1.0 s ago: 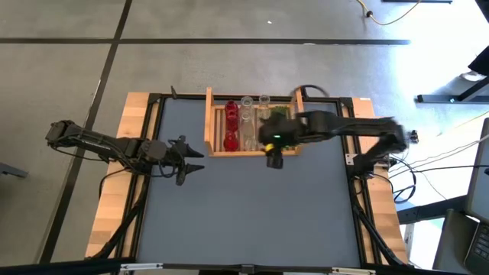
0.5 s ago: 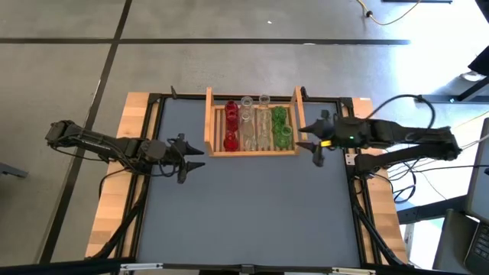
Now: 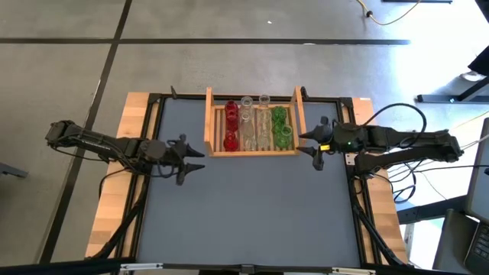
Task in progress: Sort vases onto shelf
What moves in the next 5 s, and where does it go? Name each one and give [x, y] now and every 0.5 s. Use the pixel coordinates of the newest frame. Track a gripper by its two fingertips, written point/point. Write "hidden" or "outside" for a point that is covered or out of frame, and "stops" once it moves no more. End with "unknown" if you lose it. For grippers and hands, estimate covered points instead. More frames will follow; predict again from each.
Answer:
robot's left gripper: [205, 156]/[205, 166] [205, 160]/[205, 161] [194, 159]/[194, 159] [191, 163]/[191, 163] stops
robot's right gripper: [297, 148]/[299, 137] [303, 154]/[303, 153] [307, 158]/[307, 157] stops

